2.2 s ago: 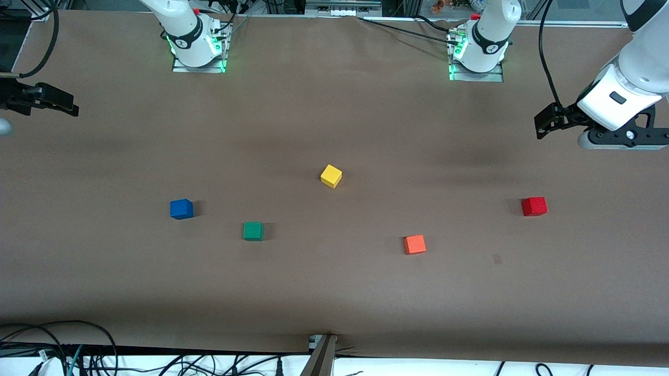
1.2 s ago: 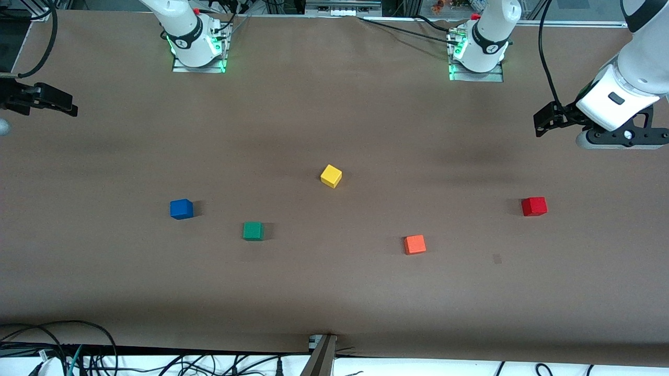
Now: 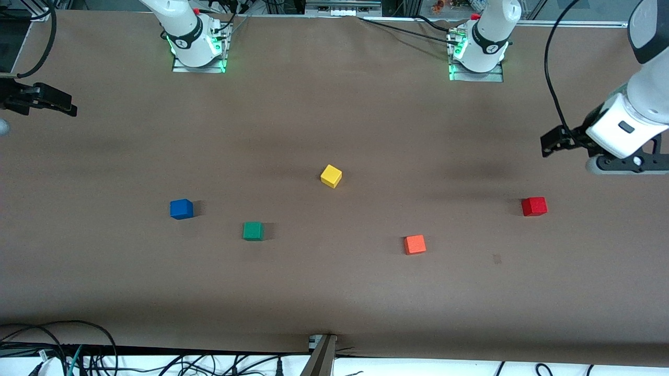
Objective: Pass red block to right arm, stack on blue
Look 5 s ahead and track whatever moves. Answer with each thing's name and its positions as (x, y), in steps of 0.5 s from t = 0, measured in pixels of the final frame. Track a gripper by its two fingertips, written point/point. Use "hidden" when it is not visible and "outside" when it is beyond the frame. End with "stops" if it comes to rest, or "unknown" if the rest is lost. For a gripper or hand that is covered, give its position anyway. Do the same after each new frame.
red block: (534, 207) (534, 207) (534, 207) (534, 207) (534, 207) (534, 207) (534, 211) (503, 212) (442, 208) (390, 201) (352, 193)
robot's left gripper: (544, 152)/(586, 152) (556, 183)/(595, 182) (543, 201)/(575, 200) (526, 213)/(554, 213) (523, 206)/(548, 207) (525, 204)/(540, 204) (523, 207)/(539, 208) (494, 204)/(508, 213) (431, 194)/(440, 208) (388, 193)/(391, 212) (344, 179)/(344, 198)
robot's right gripper: (31, 112)/(74, 113) (31, 112)/(74, 113) (32, 113)/(75, 114) (32, 113)/(75, 114) (29, 113)/(72, 114) (29, 113)/(72, 114) (34, 116)/(77, 117) (63, 127)/(100, 126) (121, 148)/(148, 145) (193, 174)/(206, 175) (255, 185)/(261, 187)

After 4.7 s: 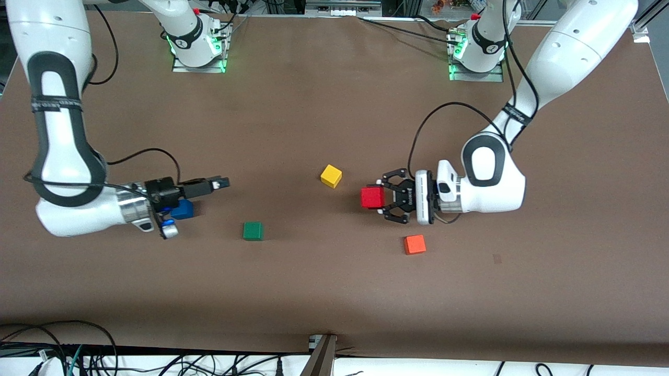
red block: (372, 197) (335, 190) (314, 187) (309, 187) (306, 188) (304, 188) (302, 190) (282, 195) (239, 202) (198, 202) (182, 203)
robot's left gripper: (368, 187)/(369, 206) (327, 179)/(327, 199) (311, 179)/(312, 198) (305, 178)/(307, 197) (303, 179)/(305, 198) (300, 179)/(302, 199) (299, 173)/(305, 206) (310, 178)/(316, 211) (331, 177)/(337, 210) (361, 176)/(364, 208) (406, 170)/(409, 201)
robot's right gripper: (223, 179)/(231, 181) (277, 187)/(281, 190) (293, 183)/(294, 186) (300, 185)/(297, 188) (305, 186)/(301, 189) (309, 188)/(307, 189) (308, 188)/(306, 190) (288, 196)/(288, 196) (235, 207)/(244, 203) (189, 206)/(206, 203) (171, 206)/(189, 205)

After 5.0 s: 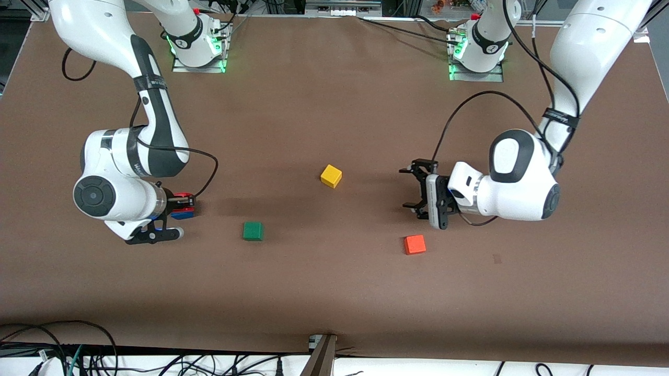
robot's left gripper: (402, 171)/(406, 202) (460, 164)/(472, 194) (503, 155)/(531, 180) (544, 152)/(588, 167) (580, 122)/(627, 123) (573, 124)/(617, 125) (574, 124)/(619, 125) (571, 125)/(616, 126) stops

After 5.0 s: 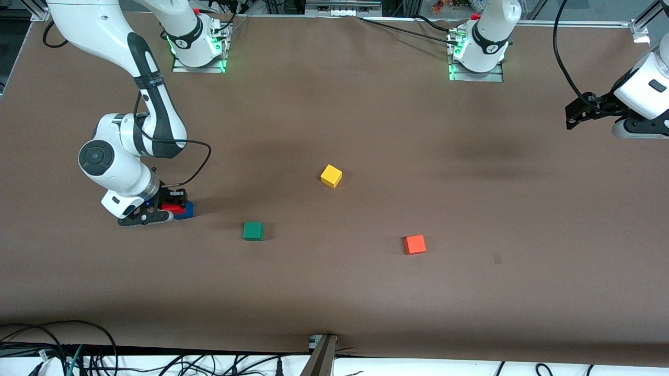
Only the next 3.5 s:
robot's right gripper: (165, 208)/(182, 206) (162, 209)/(184, 207) (149, 209)/(181, 204) (103, 179)/(140, 175) (68, 149)/(109, 147) (60, 118)/(101, 119) (37, 96)/(81, 98) (43, 99)/(86, 101)

